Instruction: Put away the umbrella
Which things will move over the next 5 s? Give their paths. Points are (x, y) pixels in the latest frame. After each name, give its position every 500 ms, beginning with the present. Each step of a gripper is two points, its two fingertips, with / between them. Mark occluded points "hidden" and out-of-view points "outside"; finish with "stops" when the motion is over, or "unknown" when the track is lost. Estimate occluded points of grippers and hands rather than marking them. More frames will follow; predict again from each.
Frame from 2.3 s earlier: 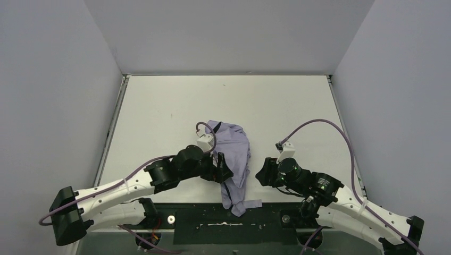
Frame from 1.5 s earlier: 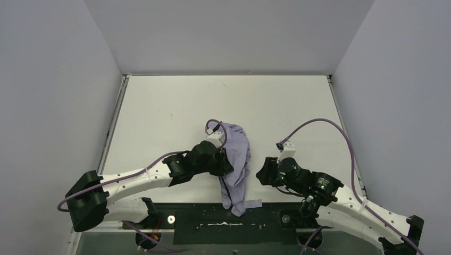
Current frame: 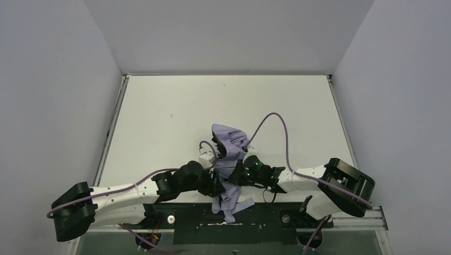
lavender folding umbrella: (228, 168) (228, 162) (228, 158) (228, 158) (228, 155) stops
robot's left gripper: (218, 187)/(225, 190) (201, 137)/(217, 135) (204, 129)/(218, 122) (217, 124)/(221, 122) (229, 106)/(229, 106) (240, 114)/(240, 113) (238, 118)/(238, 118) (240, 123)/(240, 123) (239, 166)/(240, 166) (238, 181)/(238, 181) (238, 181)/(239, 181)
robot's right gripper: (228, 179)/(230, 179) (232, 171)/(233, 171) (231, 169)/(233, 169) (231, 169)/(232, 169) (230, 168)/(232, 168) (230, 167)/(231, 167) (227, 156)/(231, 156) (244, 159)/(248, 158) (259, 153)/(263, 153) (241, 152)/(243, 152) (230, 156)/(232, 156)

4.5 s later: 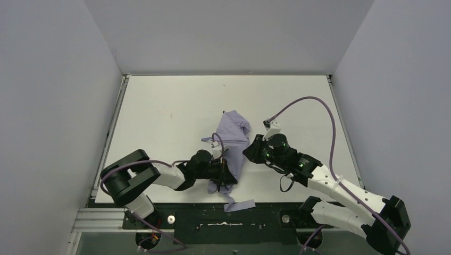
robot's left gripper: (238, 181)/(238, 181) (239, 180)/(239, 181) (231, 178)/(231, 178) (205, 151)/(216, 153) (195, 123)/(212, 119) (203, 131)/(215, 121) (214, 127)/(218, 123) (222, 107)/(223, 106) (228, 101)/(228, 101) (228, 116)/(228, 116) (231, 121)/(232, 121)
robot's right gripper: (243, 152)/(245, 152) (231, 155)/(232, 155) (226, 166)/(228, 166) (226, 167)/(227, 167) (233, 169)/(234, 168) (233, 169)/(235, 168) (233, 169)/(234, 169) (232, 169)/(234, 169) (227, 164)/(228, 164) (226, 162)/(230, 161) (236, 166)/(241, 165)

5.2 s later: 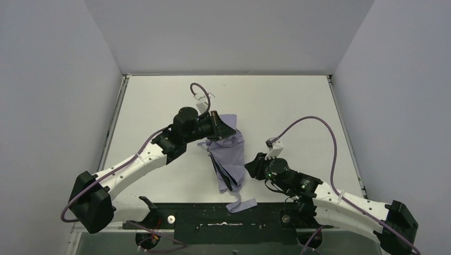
robot's left gripper: (235, 131)/(236, 131) (229, 169)/(229, 169) (233, 174)/(233, 174) (233, 177)/(234, 177) (232, 178)/(233, 178) (223, 172)/(229, 174) (185, 135)/(197, 129) (201, 133)/(212, 124) (211, 136)/(221, 126) (222, 134)/(225, 131) (223, 122)/(223, 122)
robot's right gripper: (245, 165)/(250, 164) (246, 157)/(248, 157) (233, 157)/(235, 156) (226, 159)/(227, 159) (231, 172)/(232, 172) (234, 171)/(235, 171) stops

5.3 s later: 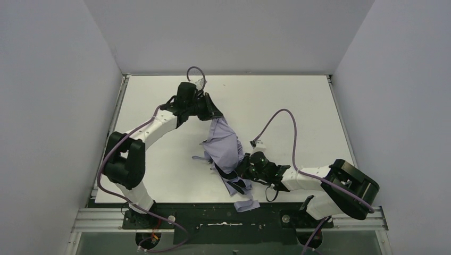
robot's left gripper: (222, 115)/(223, 115) (220, 99)/(224, 98) (217, 111)/(226, 109) (223, 117)/(228, 116) (221, 122)/(225, 121) (223, 119)/(224, 119) (223, 102)/(223, 101) (223, 99)/(223, 99) (223, 109)/(224, 109) (225, 104)/(225, 104) (226, 104)/(226, 104)
robot's right gripper: (236, 170)/(237, 170) (236, 170)/(237, 170) (236, 170)/(237, 170) (237, 170)/(239, 170) (237, 170)/(239, 170) (238, 170)/(239, 170) (239, 170)/(240, 170) (239, 170)/(241, 170) (243, 170)/(245, 170) (243, 163)/(252, 164) (231, 164)/(242, 167)

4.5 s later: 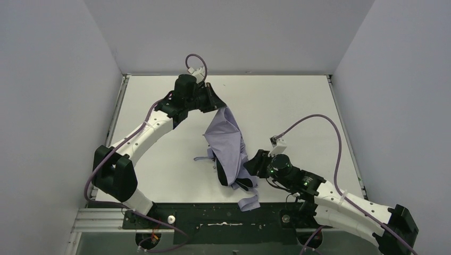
robot's left gripper: (225, 104)/(225, 104) (225, 104)/(226, 104) (226, 105)/(226, 105) (225, 104)/(225, 104) (224, 104)/(224, 104) (224, 105)/(225, 105) (225, 104)/(226, 103) (225, 103)/(225, 103) (226, 133)/(227, 133) (227, 164)/(228, 164) (228, 168)/(229, 168)
robot's right gripper: (244, 164)/(253, 164) (233, 165)/(243, 167) (228, 167)/(238, 169) (229, 166)/(235, 168) (236, 162)/(237, 162) (245, 170)/(247, 169) (238, 173)/(240, 173) (229, 167)/(230, 167) (228, 167)/(229, 167) (227, 167)/(228, 167) (233, 168)/(237, 169)

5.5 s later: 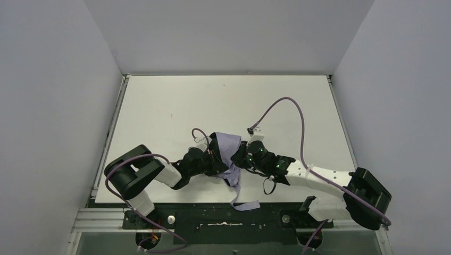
robot's left gripper: (228, 168)/(229, 168) (227, 168)/(227, 168) (212, 163)/(220, 162) (210, 158)/(220, 155) (217, 152)/(221, 151) (219, 146)/(223, 145) (219, 146)/(226, 145) (224, 147)/(225, 147) (224, 154)/(224, 154) (222, 159)/(223, 159) (221, 159)/(222, 159)

